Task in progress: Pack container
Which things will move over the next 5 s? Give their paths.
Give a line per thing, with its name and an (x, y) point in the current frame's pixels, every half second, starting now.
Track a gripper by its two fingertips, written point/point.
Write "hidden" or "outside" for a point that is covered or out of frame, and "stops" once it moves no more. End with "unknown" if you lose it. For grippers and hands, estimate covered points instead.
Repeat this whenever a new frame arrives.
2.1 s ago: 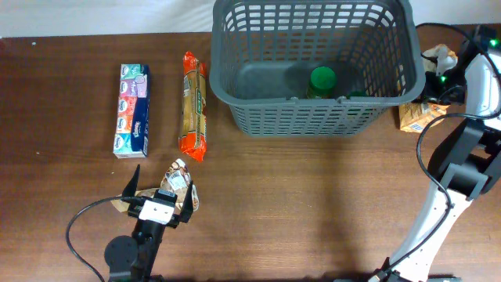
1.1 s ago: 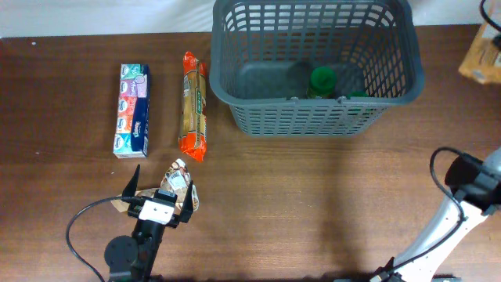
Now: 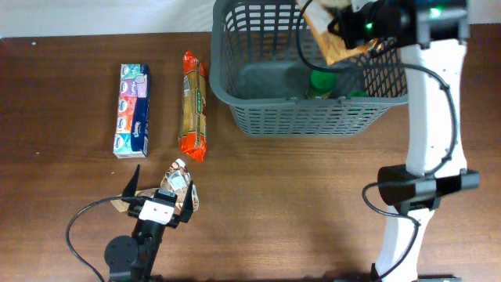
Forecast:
orange and cream snack bag: (337, 27) (330, 47) (356, 48) (356, 57) stops
robot's left gripper: (147, 170)/(189, 182) (147, 170)/(189, 182) (147, 170)/(189, 182) (147, 170)/(189, 182) (147, 170)/(189, 182) (143, 166)/(187, 178) (141, 163)/(189, 180) (125, 142)/(174, 158) (119, 98)/(164, 98) (146, 111)/(184, 106) (163, 112)/(198, 109)
robot's right gripper: (335, 29)/(339, 27) (336, 60)/(340, 58) (352, 66)/(371, 57) (335, 57)/(370, 44) outside outside (496, 100)/outside (469, 127)/outside stops

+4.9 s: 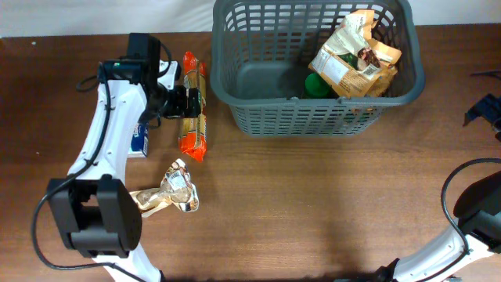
long orange spaghetti packet: (193, 106) (193, 106) (193, 106) (193, 106) (193, 106) (193, 106) (193, 106) (193, 106) (194, 106) (192, 101) (172, 71)
robot's left gripper: (163, 113)/(199, 110) (155, 99)/(193, 97) (170, 98)/(207, 102) (176, 91)/(212, 94) (181, 102)/(216, 102) (177, 106)/(212, 106) (182, 115)/(216, 114) (183, 118)/(216, 117) (191, 117)/(209, 117) (199, 115)/(200, 115) (164, 78)/(166, 78)

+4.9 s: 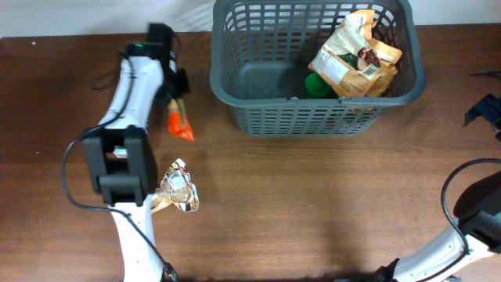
long orange spaghetti packet: (175, 85) (163, 16) (232, 10) (293, 11) (303, 37) (289, 72) (280, 89) stops
robot's left gripper: (175, 92)/(176, 92) outside outside outside (309, 41)/(310, 42) (297, 48)/(315, 60) (277, 5)/(312, 26) (157, 12)/(206, 23) (61, 62)/(112, 54) (106, 92)/(144, 87) (120, 103)/(154, 99)

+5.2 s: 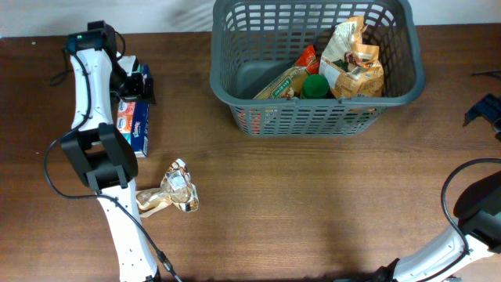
multicolour tissue pack: (132, 110) (132, 110) (132, 110) (131, 107) (130, 98) (140, 55) (164, 6) (215, 30) (267, 54) (297, 69) (297, 69)
robot's left gripper: (122, 106)/(155, 102) (124, 109)/(157, 105) (122, 109)/(154, 105) (125, 116)/(157, 111) (137, 110)/(140, 109) (104, 24)/(108, 24) outside (288, 19)/(291, 21) (274, 32)/(303, 47) outside/(276, 17) (149, 36)/(202, 47)

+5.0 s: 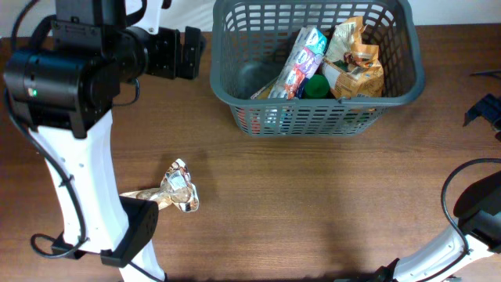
crumpled beige pouch: (160, 193) (160, 193) (160, 193) (160, 193) (160, 193) (160, 193) (161, 192) (163, 190) (165, 188) (171, 148) (182, 46)
robot's left gripper: (149, 36)/(202, 47) (135, 65)/(178, 41) (131, 138)/(156, 100) (139, 209)/(146, 164) (153, 203)/(146, 162) (167, 213)/(157, 176) (167, 226)/(157, 190) (168, 212)/(159, 178) (168, 200)/(164, 188) (171, 131)/(171, 131) outside

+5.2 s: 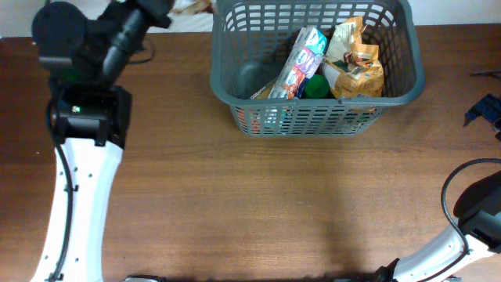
crumpled beige pouch: (186, 5) (240, 8) (252, 36) (257, 72) (262, 66) stops
robot's left gripper: outside outside (279, 15)/(279, 15) (266, 23)/(300, 33) outside (180, 59)/(233, 78) (142, 107)/(200, 128) (124, 193)/(179, 210) (128, 240)/(178, 249) (142, 200)/(191, 221) (184, 158)/(223, 184)

